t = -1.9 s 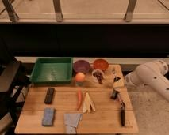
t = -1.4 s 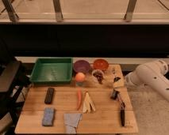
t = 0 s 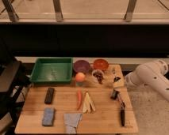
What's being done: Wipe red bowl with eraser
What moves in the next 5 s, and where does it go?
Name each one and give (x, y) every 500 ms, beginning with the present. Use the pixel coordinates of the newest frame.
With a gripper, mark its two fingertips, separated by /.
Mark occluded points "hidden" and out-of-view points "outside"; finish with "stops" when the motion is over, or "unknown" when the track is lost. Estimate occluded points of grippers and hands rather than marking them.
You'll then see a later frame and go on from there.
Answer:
robot's right gripper: (116, 86)/(134, 86) (115, 85)/(133, 85) (101, 85)/(118, 84) (88, 88)/(104, 85) (74, 91)/(90, 86) (68, 91)/(83, 86) (67, 91)/(83, 85) (58, 89)/(73, 82) (53, 88)/(68, 81) (49, 89)/(64, 83) (43, 91)/(59, 85)

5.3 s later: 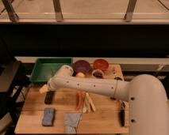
black eraser: (50, 96) (50, 96) (50, 96) (49, 96) (49, 96) (47, 98) (48, 95) (53, 95) (60, 95) (64, 92) (67, 91)
robot's right gripper: (43, 91)/(59, 85) (42, 92)/(59, 86) (42, 92)/(58, 87) (41, 94)/(57, 89) (42, 96)/(52, 93) (46, 96)/(50, 94) (46, 92)/(51, 90) (51, 93)/(56, 91) (59, 92)/(63, 91) (65, 88)/(69, 88) (66, 88)/(70, 88)

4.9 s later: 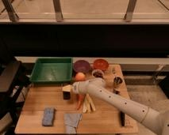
black eraser: (66, 91) (69, 90) (77, 90) (85, 89) (90, 89) (94, 89) (101, 88) (114, 84) (115, 80) (117, 75) (119, 70)
robot's right gripper: (66, 88)/(70, 88) (69, 87)/(72, 87) (72, 84)/(76, 84) (84, 86)/(88, 86) (89, 86)/(93, 86) (90, 85)/(93, 86) (102, 85)/(105, 86) (114, 81)/(118, 82) (115, 77)/(119, 79) (115, 77)/(119, 78) (121, 70)/(125, 72)

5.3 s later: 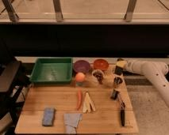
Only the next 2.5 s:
black eraser: (120, 67) (113, 57) (111, 55) (105, 54) (99, 53) (96, 53)
robot's right gripper: (120, 64)/(124, 66) (113, 55)/(117, 55) (111, 53)/(115, 54) (108, 51)/(112, 52) (98, 48)/(101, 48) (96, 52)/(99, 51)

